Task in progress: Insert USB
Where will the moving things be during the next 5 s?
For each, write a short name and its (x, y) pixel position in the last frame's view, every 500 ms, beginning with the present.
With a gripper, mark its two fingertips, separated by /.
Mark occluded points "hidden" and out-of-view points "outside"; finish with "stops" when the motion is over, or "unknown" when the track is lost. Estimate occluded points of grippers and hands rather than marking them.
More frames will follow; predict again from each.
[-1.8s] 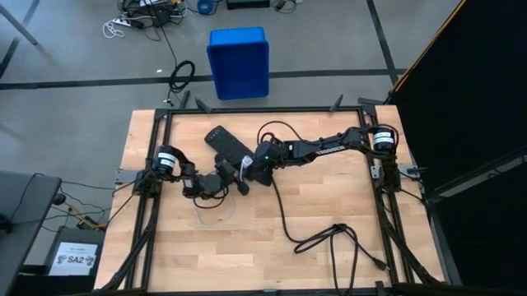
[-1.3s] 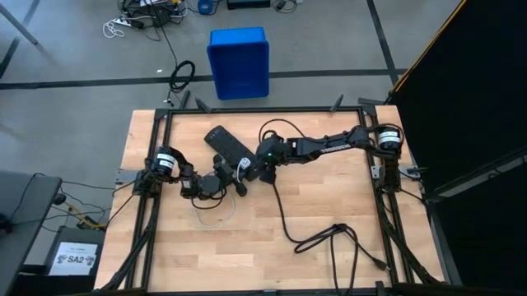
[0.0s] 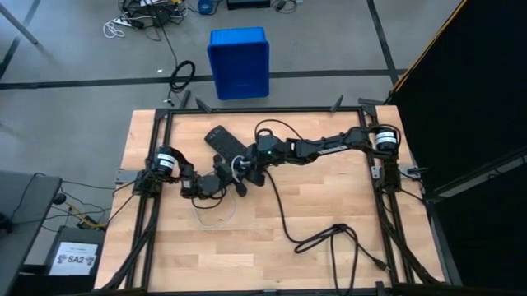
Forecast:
robot's left gripper: (245, 166)/(248, 171) (244, 166)/(248, 171) (245, 167)/(250, 173) (244, 167)/(249, 174) (245, 168)/(250, 175) (245, 168)/(250, 175) (245, 168)/(250, 175) (245, 167)/(250, 174) (241, 166)/(246, 173) (238, 167)/(244, 174) (228, 164)/(235, 174)
robot's right gripper: (241, 165)/(242, 162) (243, 166)/(243, 165) (249, 171)/(249, 171) (247, 168)/(247, 168) (243, 166)/(244, 161) (243, 165)/(243, 160) (242, 168)/(243, 163) (243, 170)/(243, 169) stops

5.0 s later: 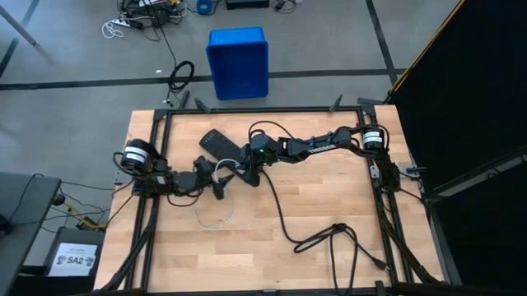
white USB charger: (241, 167) (241, 167) (241, 167) (241, 167) (243, 171) (249, 175) (251, 175) stops
white USB cable: (216, 196) (214, 194) (212, 192) (210, 191) (209, 190) (207, 185) stops
robot's left gripper: (228, 164)/(235, 174) (230, 178)/(233, 190) (226, 177)/(229, 189) (221, 172)/(226, 184) (217, 159)/(221, 171) (202, 149)/(207, 162) (191, 134)/(200, 143) (195, 134)/(205, 144) (220, 161)/(225, 174) (201, 169)/(205, 183) (215, 195)/(215, 208)
robot's right gripper: (240, 172)/(240, 171) (240, 172)/(240, 172) (240, 172)/(240, 172) (240, 173)/(240, 172) (241, 177)/(241, 177) (249, 178)/(249, 177) (251, 182)/(250, 174) (256, 183)/(255, 174) (264, 166)/(265, 158) (295, 168)/(296, 162) (306, 193)/(306, 187)

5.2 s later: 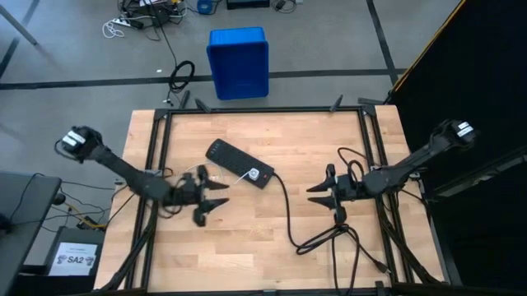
robot's left gripper: (229, 187)/(229, 198) (248, 166)/(248, 175) (235, 164)/(236, 173) (235, 158)/(236, 167) (249, 165)/(247, 174) (253, 169)/(250, 178) (262, 171)/(259, 180) (262, 171)/(260, 178) (262, 169)/(260, 176) (263, 167)/(262, 173) (263, 165)/(262, 171)
robot's right gripper: (308, 199)/(307, 193) (292, 190)/(291, 184) (270, 184)/(269, 176) (268, 174)/(268, 166) (270, 176)/(271, 169) (270, 177)/(270, 169) (271, 176)/(272, 168) (266, 179)/(267, 172) stops

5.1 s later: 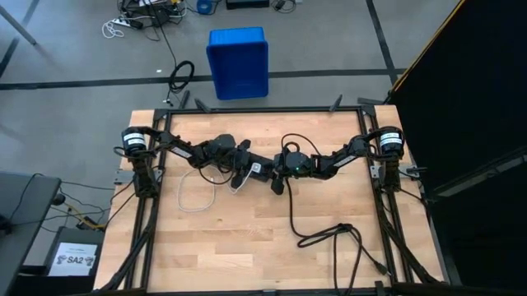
robot's right gripper: (264, 176)/(266, 169) (265, 176)/(267, 170) (264, 174)/(266, 167) (262, 168)/(264, 161) (259, 168)/(261, 161) (255, 171)/(257, 164) (254, 168)/(256, 161) (252, 170)/(254, 163) (253, 170)/(253, 169) (252, 169)/(252, 169) (248, 167)/(248, 167)

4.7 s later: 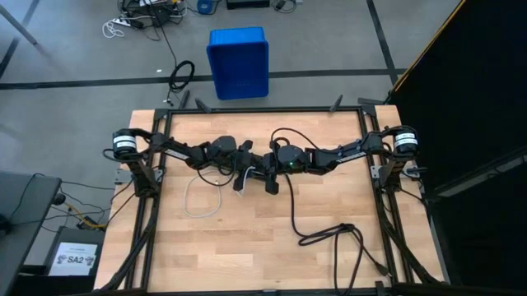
white USB charger: (255, 170) (254, 171) (255, 172) (256, 172) (254, 177) (250, 181) (251, 183) (253, 181) (256, 180) stops
robot's left gripper: (265, 167)/(264, 174) (263, 168)/(262, 175) (264, 168)/(262, 175) (265, 171)/(264, 178) (261, 176)/(258, 183) (258, 178)/(255, 186) (260, 180)/(257, 187) (260, 182)/(257, 189) (261, 174)/(258, 186) (258, 175)/(254, 186) (256, 179)/(255, 184)
robot's right gripper: (251, 169)/(251, 169) (248, 168)/(248, 168) (251, 173)/(251, 171) (254, 173)/(254, 166) (261, 181)/(260, 175) (267, 175)/(265, 170) (256, 189)/(249, 180) (253, 188)/(249, 184) (256, 183)/(253, 179) stops

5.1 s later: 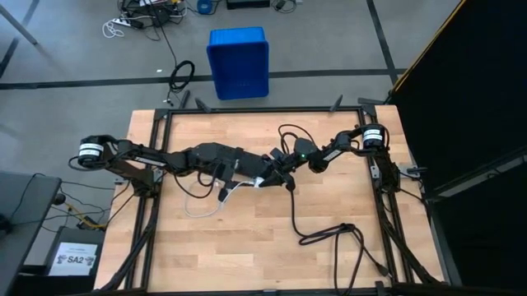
white USB charger: (259, 182) (258, 181) (257, 180) (256, 181) (256, 181) (256, 181) (256, 180) (260, 189) (266, 193) (271, 189) hidden
robot's left gripper: (256, 179)/(254, 184) (253, 177)/(252, 182) (252, 181)/(252, 181) (253, 181)/(252, 181) (252, 181)/(252, 181) (252, 182)/(252, 182) (247, 181)/(247, 181) (241, 185)/(241, 185) (243, 185)/(243, 185) (244, 184)/(244, 184) (250, 179)/(250, 179)
robot's right gripper: (258, 185)/(255, 181) (258, 184)/(255, 181) (257, 184)/(254, 180) (258, 186)/(251, 179) (253, 187)/(249, 183) (253, 187)/(249, 184) (253, 188)/(250, 185) (257, 194)/(255, 190) (267, 197)/(266, 191) (265, 194)/(263, 179) (252, 185)/(251, 172)

